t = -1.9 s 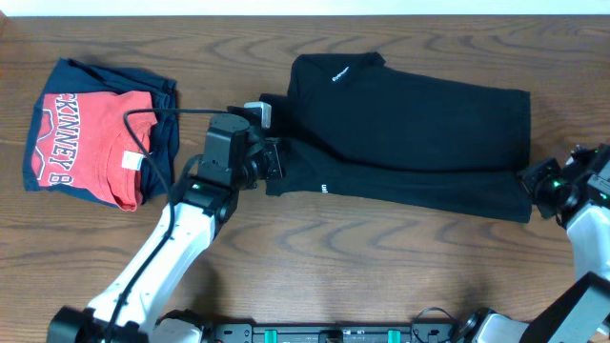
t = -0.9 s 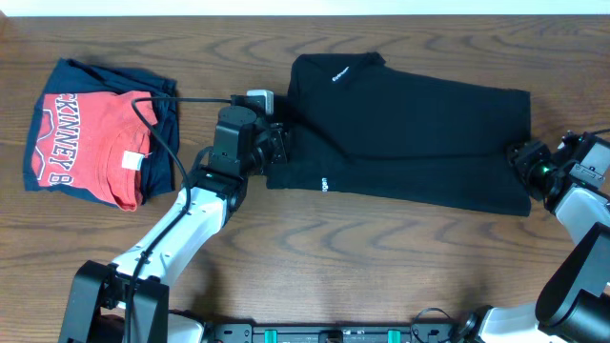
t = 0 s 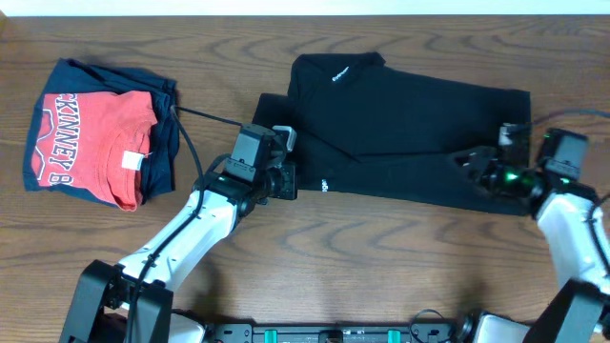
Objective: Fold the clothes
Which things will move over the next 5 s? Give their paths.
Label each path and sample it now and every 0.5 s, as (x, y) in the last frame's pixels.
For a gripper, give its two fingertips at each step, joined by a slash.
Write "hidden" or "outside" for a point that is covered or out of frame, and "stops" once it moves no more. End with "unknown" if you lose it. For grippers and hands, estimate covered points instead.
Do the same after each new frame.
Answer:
robot's left gripper: (295, 174)/(302, 175) (304, 177)/(323, 181) (312, 171)/(330, 175) (311, 166)/(332, 169) (321, 158)/(328, 159) (315, 169)/(325, 170) (317, 168)/(339, 180) (320, 162)/(340, 175) (326, 167)/(329, 170) (333, 144)/(338, 147) (323, 131)/(340, 143)
robot's right gripper: (448, 157)/(460, 167) (434, 163)/(449, 171) (434, 163)/(450, 172) (435, 164)/(451, 173) (435, 165)/(452, 173) (435, 169)/(452, 179) stops

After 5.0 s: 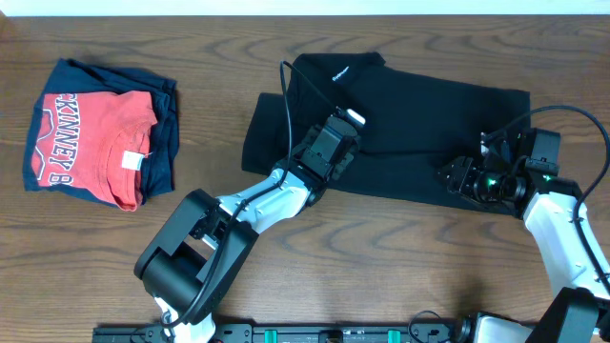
robot's left gripper: (323, 131)/(340, 143) (334, 129)/(350, 140) (315, 132)/(352, 153) (327, 157)/(335, 161) (328, 147)/(334, 149) (324, 117)/(328, 119) (299, 153)/(313, 159) (314, 142)/(315, 142) (311, 142)/(312, 143) (310, 113)/(311, 113) (305, 135)/(307, 135)

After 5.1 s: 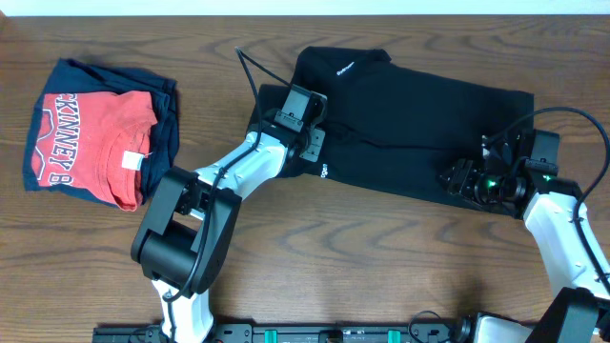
robot's left gripper: (308, 136)/(309, 136) (323, 127)/(324, 127) (318, 106)/(319, 106) (328, 135)/(329, 135) (334, 129)/(334, 130) (332, 121)/(333, 121) (329, 133)/(330, 134) (339, 114)/(340, 114) (303, 115)/(315, 120) (257, 150)/(279, 154) (264, 160)/(288, 161)
robot's right gripper: (438, 176)/(458, 187) (439, 172)/(459, 183) (439, 172)/(459, 184) (439, 171)/(459, 183) (441, 171)/(461, 183) (441, 172)/(462, 185) (441, 172)/(462, 184) (441, 171)/(463, 184) (441, 172)/(462, 184) (451, 182)/(473, 199) (484, 190)/(513, 223)

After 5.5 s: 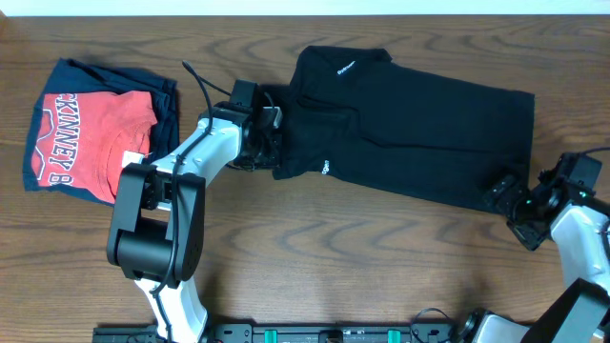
black shirt with white lettering: (395, 132) (391, 138) (388, 143) (383, 153) (383, 153) (374, 158) (358, 167) stops
robot's left gripper: (276, 161)/(278, 161) (265, 162)/(266, 162) (262, 164)/(264, 164) (240, 167)/(246, 166) (230, 162)/(256, 162) (248, 191)/(254, 191) (227, 229)/(237, 229) (217, 192)/(245, 192) (235, 99)/(266, 102) (215, 175)/(251, 175) (213, 198)/(250, 195)
robot's right gripper: (485, 195)/(514, 228) (499, 202)/(521, 225) (509, 215)/(511, 217) (516, 236)/(519, 240) (499, 209)/(518, 230) (488, 190)/(507, 209) (478, 189)/(498, 205) (475, 182)/(490, 193) (476, 121)/(503, 133) (473, 188)/(509, 213) (477, 218)/(495, 234)

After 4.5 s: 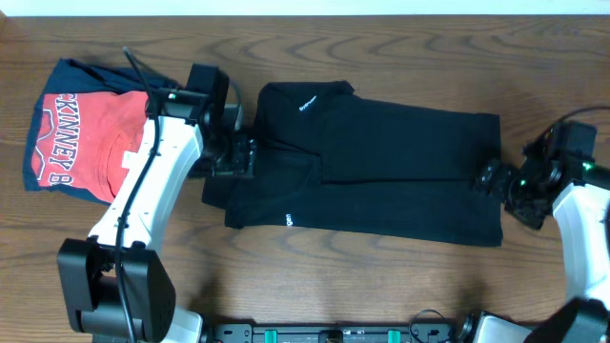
black shirt with white lettering: (358, 167) (358, 167) (358, 169) (357, 182) (356, 198) stops
robot's left gripper: (215, 175)/(251, 175) (213, 198)/(250, 195) (219, 205)/(250, 202) (222, 235)/(225, 235) (208, 251)/(229, 246) (218, 136)/(247, 138) (301, 125)/(324, 138) (302, 129)/(319, 140) (310, 132)/(312, 133) (301, 107)/(302, 108) (291, 92)/(292, 92)
robot's right gripper: (473, 188)/(509, 213) (477, 218)/(495, 234) (490, 235)/(494, 239) (493, 260)/(493, 260) (494, 251)/(511, 268) (504, 171)/(522, 184) (492, 172)/(509, 185) (493, 174)/(511, 187) (494, 175)/(512, 188) (523, 145)/(543, 158) (508, 140)/(531, 153)

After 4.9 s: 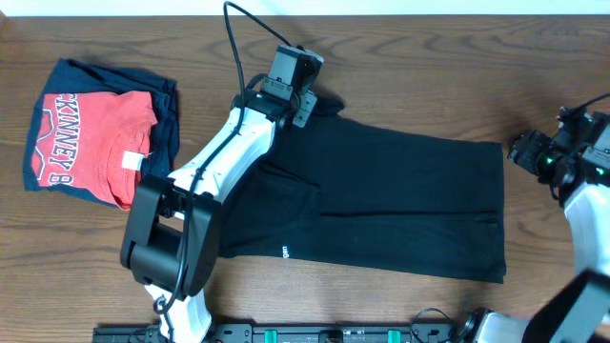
black shirt with white lettering: (356, 195) (356, 196) (356, 197) (356, 197) (356, 199) (353, 212) (353, 218) (354, 223) stops
robot's left gripper: (293, 91)/(294, 92) (285, 106)/(286, 107) (285, 116)/(286, 117) (285, 113)/(286, 113) (277, 135)/(279, 135) (261, 172)/(262, 172) (242, 194)/(243, 195) (231, 215)/(233, 215) (221, 224)/(235, 228) (232, 200)/(258, 207) (246, 206)/(250, 207)
robot's right gripper: (511, 139)/(535, 153) (497, 146)/(517, 158) (485, 140)/(503, 149) (491, 148)/(491, 148) (498, 155)/(498, 155) (502, 194)/(502, 194) (500, 205)/(500, 205) (505, 225)/(505, 225) (503, 223)/(517, 234) (498, 212)/(519, 228) (492, 203)/(513, 220)

